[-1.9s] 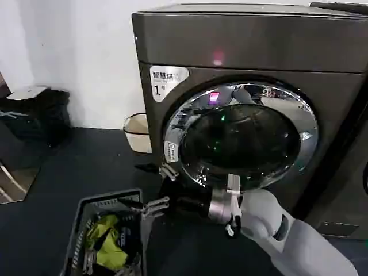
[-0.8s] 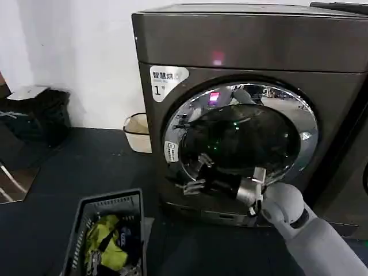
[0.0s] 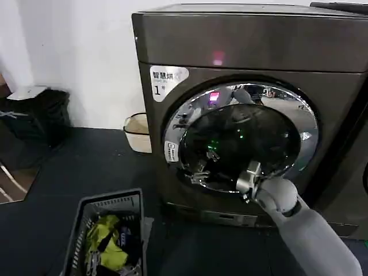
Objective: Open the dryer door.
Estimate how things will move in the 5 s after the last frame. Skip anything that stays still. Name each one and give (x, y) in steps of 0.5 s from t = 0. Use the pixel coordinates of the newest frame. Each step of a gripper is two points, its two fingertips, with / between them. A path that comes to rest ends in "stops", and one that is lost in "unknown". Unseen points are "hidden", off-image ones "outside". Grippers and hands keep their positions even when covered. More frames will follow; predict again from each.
round chrome-rimmed dryer door: (241, 137) (241, 137) (240, 139) (239, 143) (238, 152) (241, 162) (249, 171) (251, 173) (251, 173) (258, 178) (284, 194)
left gripper: (113, 230)/(147, 250) (112, 228)/(146, 249) (108, 226)/(141, 245) (99, 220)/(131, 235) (83, 208)/(114, 220) (82, 190)/(108, 203) (102, 171)/(121, 186) (138, 171)/(151, 189) (164, 178)/(177, 203) (188, 185)/(198, 210) (215, 196)/(225, 225)
right gripper: (190, 144)/(175, 168) (179, 145)/(165, 167) (171, 150)/(159, 173) (171, 160)/(160, 188) (171, 178)/(167, 215) (178, 206)/(184, 252) (199, 220)/(201, 269) (222, 211)/(224, 253) (268, 191)/(262, 222) (313, 179)/(305, 205) outside

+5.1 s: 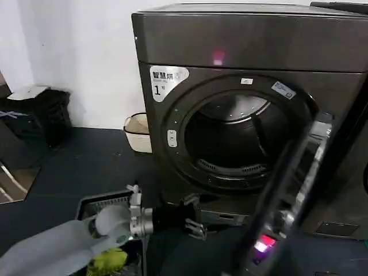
round chrome-rimmed dryer door: (287, 197) (329, 204) (349, 204) (359, 202) (365, 199) (366, 197) (366, 195) stops
left gripper: (219, 198)/(229, 227) (255, 210)/(265, 241) (300, 211)/(315, 243) (333, 208)/(351, 240) (347, 198)/(367, 228) (350, 185)/(367, 214) (333, 173)/(353, 204) (332, 164)/(354, 195) (305, 156)/(327, 185) (245, 152)/(267, 177) (178, 176)/(190, 203)

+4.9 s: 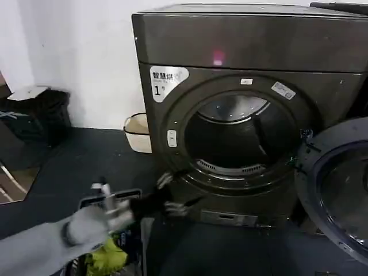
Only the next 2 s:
left gripper: (190, 170)/(204, 197) (128, 201)/(137, 226) (87, 217)/(92, 248) (75, 220)/(77, 250) (69, 222)/(69, 252)

